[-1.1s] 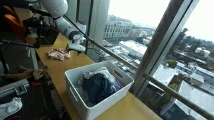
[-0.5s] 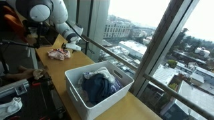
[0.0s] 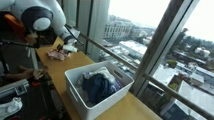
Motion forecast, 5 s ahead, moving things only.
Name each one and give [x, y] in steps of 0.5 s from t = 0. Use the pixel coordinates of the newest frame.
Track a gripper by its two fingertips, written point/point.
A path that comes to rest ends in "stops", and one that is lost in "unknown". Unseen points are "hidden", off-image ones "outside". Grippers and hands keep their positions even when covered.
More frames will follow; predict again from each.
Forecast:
pink patterned garment: [59, 54] [59, 54] [62, 55] [68, 57] [76, 61] [84, 60] [91, 55] [100, 51] [103, 58] [100, 69] [94, 79]
gripper: [67, 54]/[59, 52] [67, 56]/[62, 54] [66, 56]/[65, 55] [73, 58]/[72, 58] [80, 61]/[79, 61] [86, 57]/[85, 57] [92, 48]/[91, 48] [102, 41]/[100, 41] [107, 52]/[105, 51] [102, 68]/[100, 68] [96, 82]/[94, 82]

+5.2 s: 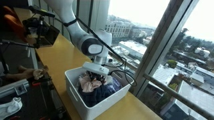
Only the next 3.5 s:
pink patterned garment: [92, 83] [92, 82] [92, 79] [93, 77] stops
gripper: [95, 85]/[93, 84] [95, 85]/[93, 85] [100, 83]/[93, 81] [106, 70]/[94, 67] [102, 62]/[91, 59] stops

